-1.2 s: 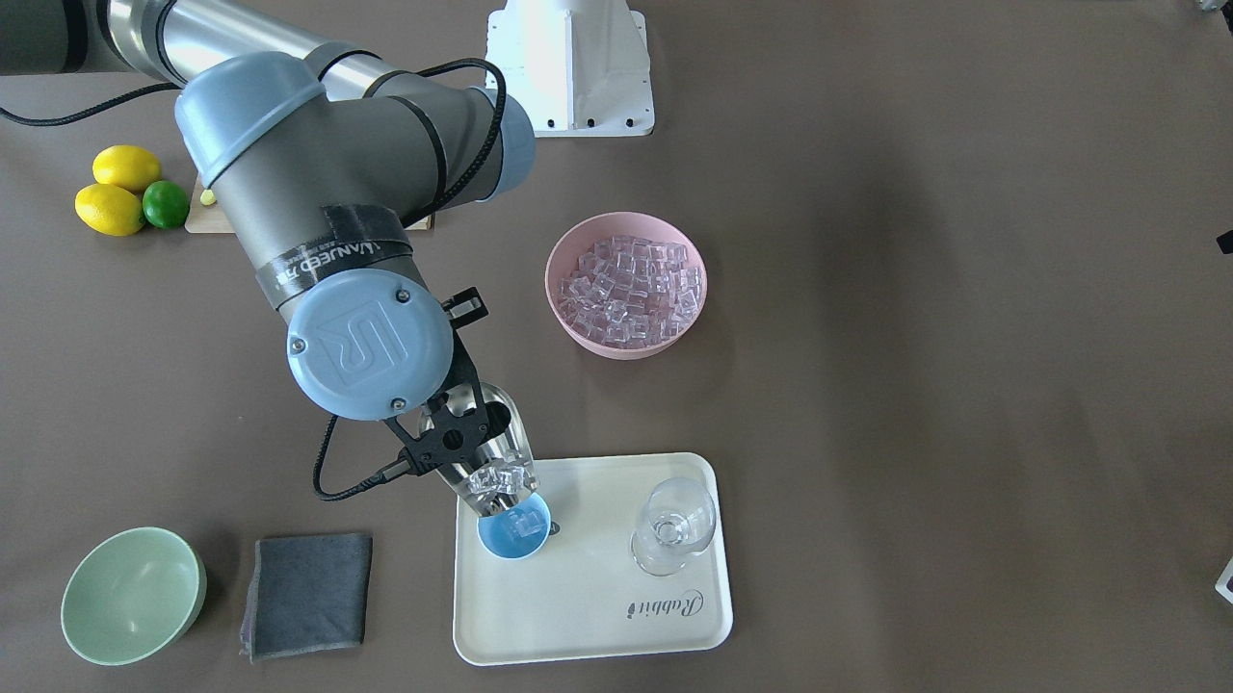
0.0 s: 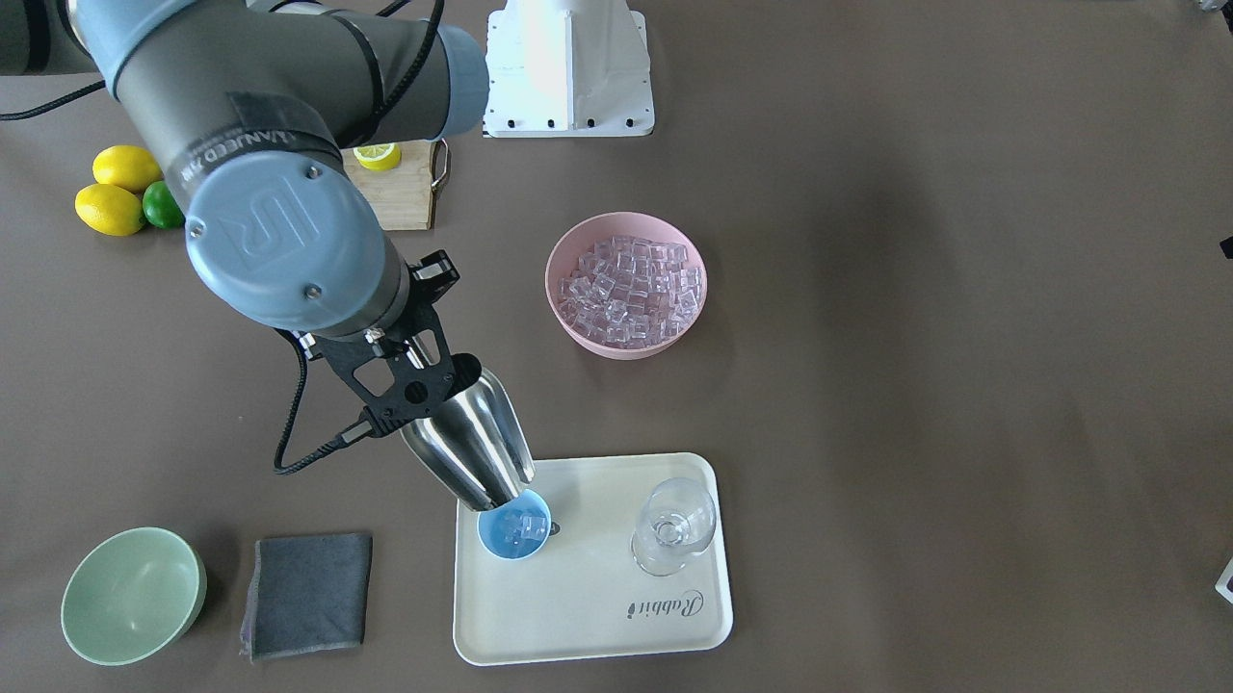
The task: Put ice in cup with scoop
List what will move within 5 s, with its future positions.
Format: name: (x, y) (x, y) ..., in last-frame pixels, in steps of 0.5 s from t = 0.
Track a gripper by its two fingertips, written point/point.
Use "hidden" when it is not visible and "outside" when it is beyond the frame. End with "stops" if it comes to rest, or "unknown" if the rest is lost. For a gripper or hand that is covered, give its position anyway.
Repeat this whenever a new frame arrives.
metal scoop: (460, 425) (391, 407) (321, 388) (255, 368) (267, 332) (287, 333) (305, 335) (310, 333) (314, 333) stops
robot's left gripper: outside/(1225, 248) outside outside outside outside outside outside outside stops
robot's right gripper: (411, 313)/(392, 324) (312, 268)/(293, 278) (269, 247)/(248, 254) (267, 271)/(247, 275) (287, 246)/(269, 247) (310, 261)/(294, 262) (322, 263)/(307, 263) (330, 262)/(314, 262) (337, 259)/(319, 260) (357, 253)/(305, 257) (338, 258)/(267, 266)

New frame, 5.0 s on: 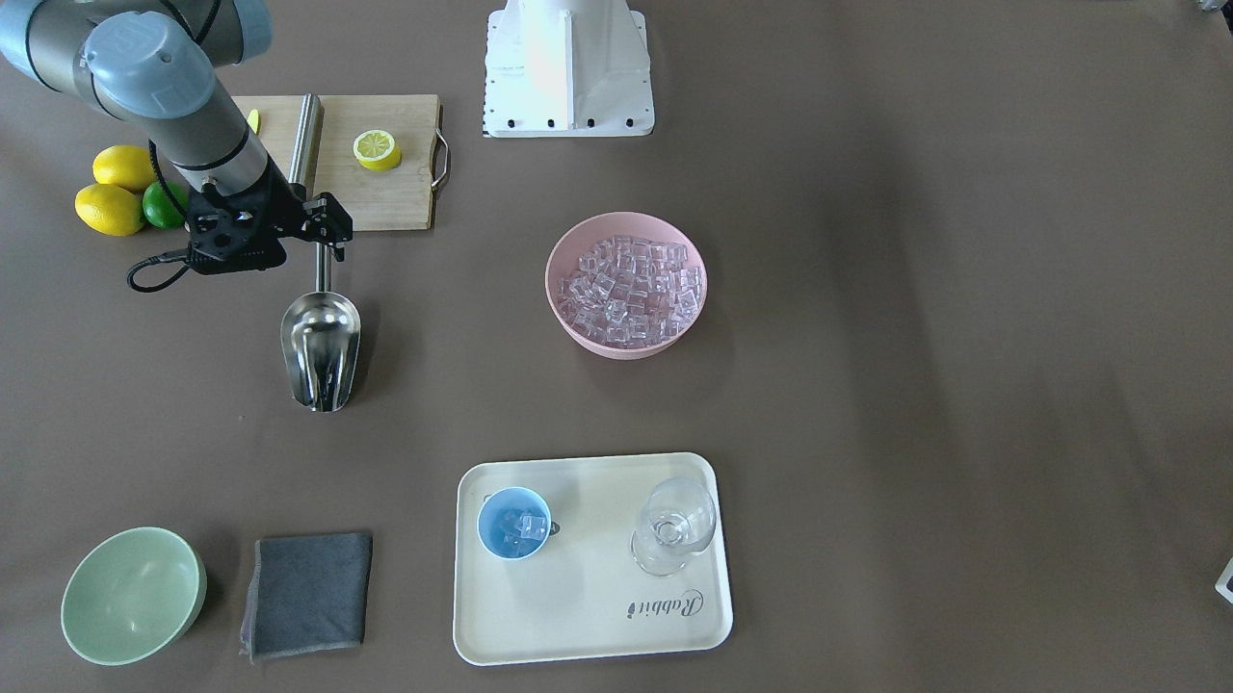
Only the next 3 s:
robot's right gripper: (341, 257)/(270, 265) (265, 291)/(186, 303) (186, 317)/(101, 336) (154, 318)/(67, 336) (37, 313)/outside outside outside

